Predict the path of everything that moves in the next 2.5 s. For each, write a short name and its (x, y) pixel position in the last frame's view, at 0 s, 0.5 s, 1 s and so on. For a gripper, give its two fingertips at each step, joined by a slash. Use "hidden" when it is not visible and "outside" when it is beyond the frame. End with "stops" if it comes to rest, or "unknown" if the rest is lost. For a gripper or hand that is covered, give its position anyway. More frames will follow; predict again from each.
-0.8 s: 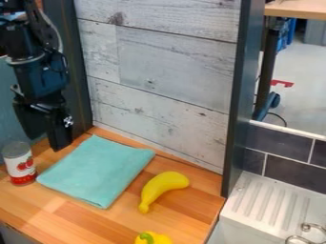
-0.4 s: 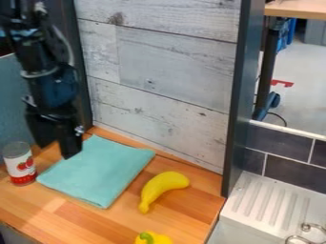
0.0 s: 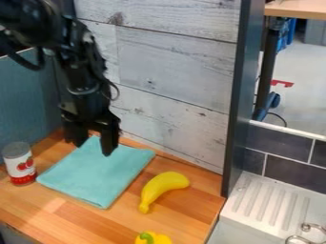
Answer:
teal cloth: (96, 171) (96, 171) (96, 171) (95, 173) (86, 191) (81, 198)
black robot gripper: (80, 146)/(106, 155) (88, 150)/(111, 158) (85, 157)/(107, 165) (82, 171)/(105, 178) (72, 192)/(97, 199) (68, 199)/(94, 206)

